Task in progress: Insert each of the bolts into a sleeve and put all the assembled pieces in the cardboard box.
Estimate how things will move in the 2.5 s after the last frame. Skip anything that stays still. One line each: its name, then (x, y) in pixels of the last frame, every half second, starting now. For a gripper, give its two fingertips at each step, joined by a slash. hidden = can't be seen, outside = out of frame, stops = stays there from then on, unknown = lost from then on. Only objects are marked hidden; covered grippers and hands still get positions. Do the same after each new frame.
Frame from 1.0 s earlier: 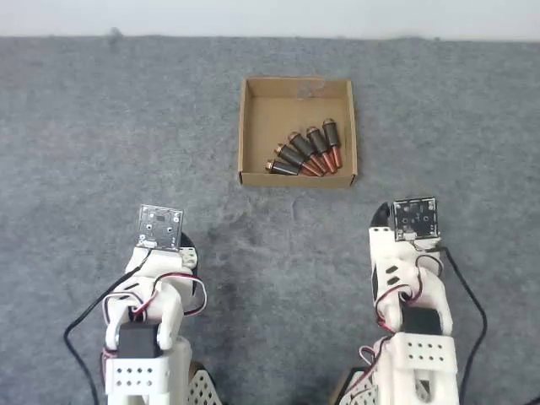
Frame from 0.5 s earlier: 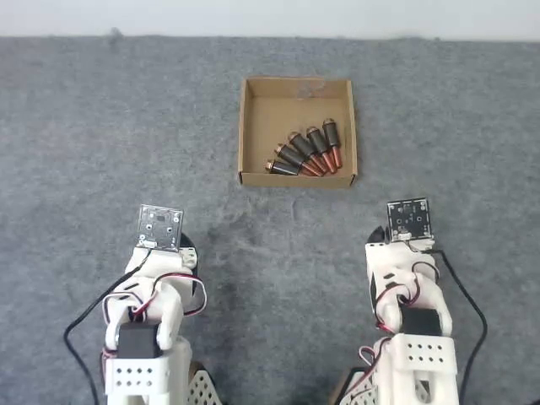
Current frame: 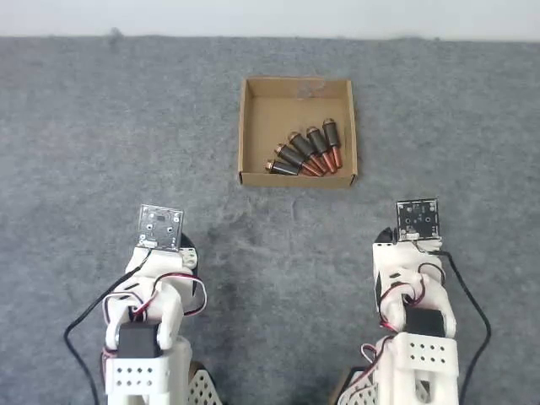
left gripper: (180, 234)/(171, 234) (180, 234)/(171, 234) (180, 234)/(171, 234) (180, 234)/(171, 234) (180, 243)/(172, 243) (180, 252)/(172, 251)
right gripper: (397, 230)/(389, 228) (389, 246)/(382, 245) (382, 262)/(374, 262) (375, 278)/(367, 278) stops

